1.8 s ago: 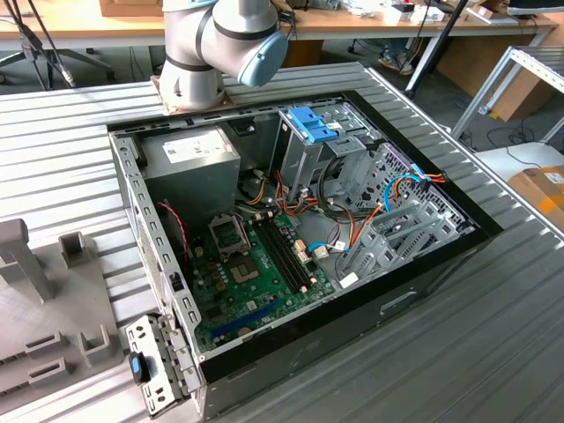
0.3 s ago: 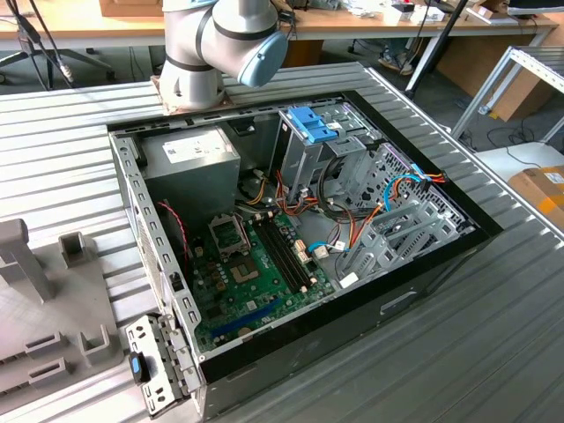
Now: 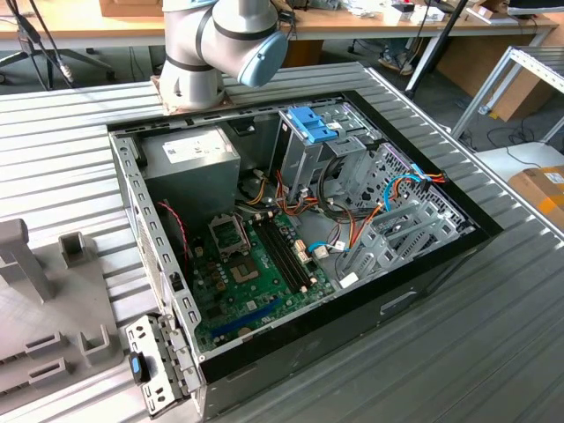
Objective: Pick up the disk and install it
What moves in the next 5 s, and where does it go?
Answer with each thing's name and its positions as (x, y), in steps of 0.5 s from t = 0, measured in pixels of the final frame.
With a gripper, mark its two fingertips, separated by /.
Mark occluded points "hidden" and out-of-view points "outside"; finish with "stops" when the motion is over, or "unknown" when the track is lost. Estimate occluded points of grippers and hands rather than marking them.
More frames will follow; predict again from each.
hard disk in blue caddy: hidden hidden hidden hidden hidden hidden hidden (1, 134) (3, 115) (5, 98) (7, 89)

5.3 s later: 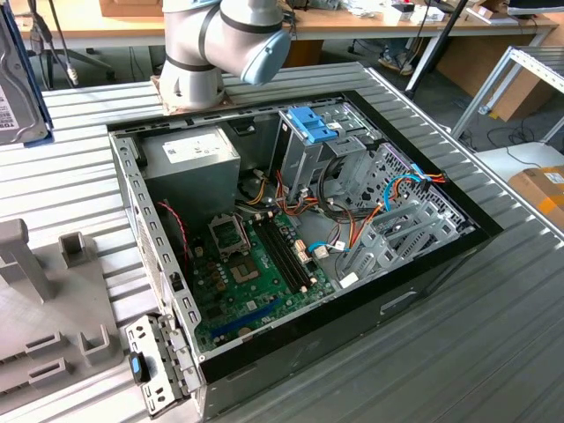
hard disk in blue caddy: (8, 83) (11, 77) (15, 72) (22, 70) (29, 67) (38, 65) (48, 64) (58, 62) (69, 61) (81, 60) (95, 59)
gripper: outside outside outside outside outside outside outside (9, 9)/(13, 24) (11, 9)/(15, 24) (28, 8)/(32, 24) (53, 7)/(58, 22)

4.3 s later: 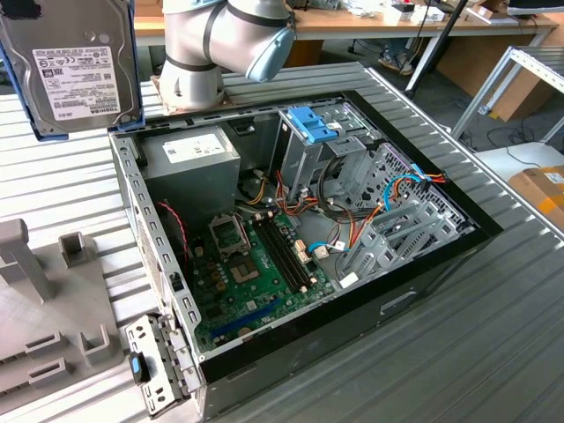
hard disk in blue caddy: (75, 60) (89, 59) (103, 58) (117, 57) (129, 56) (140, 54) (149, 53) (158, 52) (168, 52) (178, 51) (188, 50)
gripper: (19, 8)/(23, 24) (44, 8)/(49, 23) (60, 7)/(66, 22) (75, 7)/(81, 21) (92, 6)/(98, 20) (107, 6)/(114, 20) (117, 5)/(124, 19) (117, 5)/(125, 19) (126, 5)/(133, 19) (141, 4)/(149, 18) (159, 4)/(168, 17)

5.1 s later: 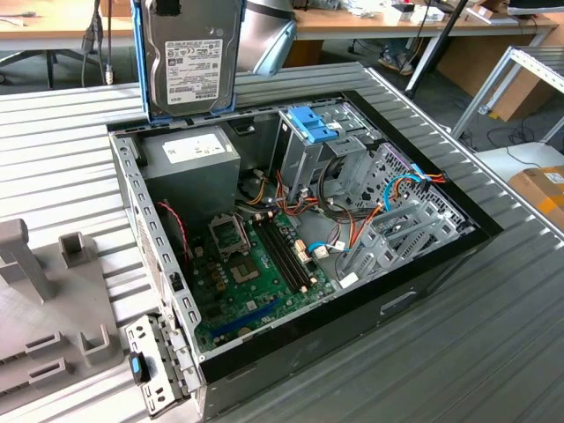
hard disk in blue caddy: (190, 50) (202, 49) (213, 48) (223, 47) (228, 47) (242, 46) (255, 46) (265, 47) (275, 51) (282, 54) (285, 56)
gripper: (161, 4)/(170, 17) (178, 3)/(188, 16) (189, 3)/(198, 15) (197, 2)/(207, 15) (200, 2)/(210, 15) (218, 2)/(228, 14) (233, 2)/(244, 13) (245, 3)/(256, 15) (257, 9)/(268, 21) (262, 12)/(273, 24) (266, 14)/(277, 26)

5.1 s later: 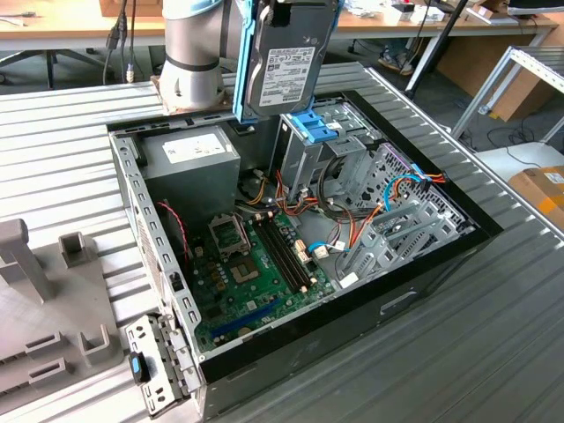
hard disk in blue caddy: (285, 56) (288, 57) (290, 58) (295, 59) (302, 59) (308, 60) (311, 61) (314, 63) (316, 64) stops
gripper: (266, 14)/(278, 26) (267, 14)/(279, 27) (270, 15)/(282, 28) (273, 17)/(285, 30) (282, 17)/(295, 29) (293, 18)/(305, 31) (295, 20)/(308, 32) (299, 22)/(312, 34) stops

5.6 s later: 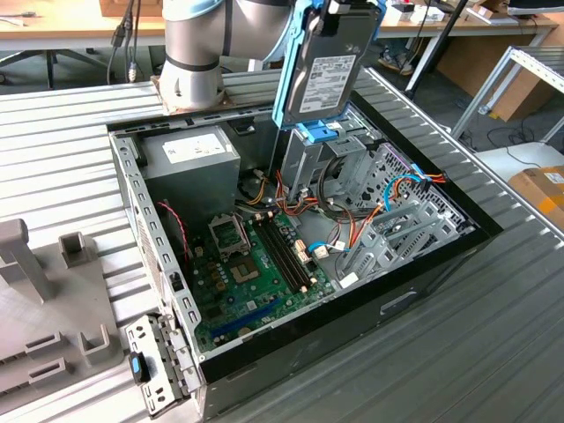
hard disk in blue caddy: (326, 63) (333, 63) (338, 64) (341, 64) (344, 65) (350, 69) (357, 75) (364, 82) (370, 88) (376, 94) (382, 101)
gripper: (312, 23)/(325, 35) (319, 23)/(333, 35) (328, 24)/(342, 36) (328, 24)/(342, 36) (332, 25)/(346, 37) (338, 28)/(353, 41) (347, 34)/(361, 47) (356, 42)/(371, 55) (362, 47)/(377, 61) (370, 55)/(387, 69) (373, 57)/(389, 71)

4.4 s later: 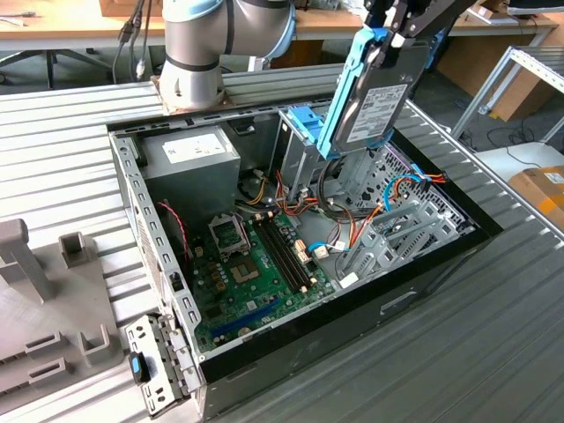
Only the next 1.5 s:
hard disk in blue caddy: (375, 93) (381, 99) (388, 106) (394, 113)
gripper: (368, 53)/(385, 67) (373, 57)/(389, 71) (379, 63)/(396, 77) (392, 74)/(410, 89)

